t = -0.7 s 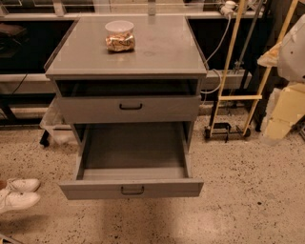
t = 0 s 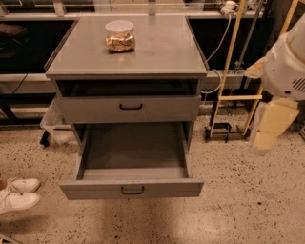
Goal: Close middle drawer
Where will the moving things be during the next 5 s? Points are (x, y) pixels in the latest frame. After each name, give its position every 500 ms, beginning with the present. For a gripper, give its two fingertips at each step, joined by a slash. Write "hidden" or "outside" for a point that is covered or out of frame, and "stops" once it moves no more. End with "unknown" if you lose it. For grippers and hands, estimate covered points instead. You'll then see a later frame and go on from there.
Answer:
grey drawer with black handle: (133, 160) (133, 160) (133, 160) (133, 160) (133, 160) (133, 160) (134, 158) (134, 154) (134, 145) (135, 132) (136, 130)
robot gripper with yellow fingers: (258, 152)/(245, 73) (219, 190)/(206, 120) (192, 223)/(183, 162) (175, 242)/(174, 191) (169, 242)/(173, 194) (170, 242)/(174, 195) (166, 232)/(173, 189) (162, 219)/(172, 180) (159, 211)/(170, 171) (153, 200)/(167, 162) (151, 189)/(164, 154)

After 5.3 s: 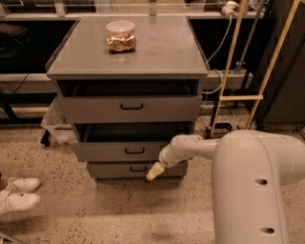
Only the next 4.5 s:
robot gripper with yellow fingers: (149, 179)/(162, 146) (148, 172)/(162, 142) (147, 165)/(162, 138) (153, 166)/(171, 139) (159, 167)/(179, 140) (166, 163)/(193, 140) (169, 155)/(209, 141) (170, 154)/(219, 145) (171, 159)/(221, 151) (182, 143)/(234, 132)

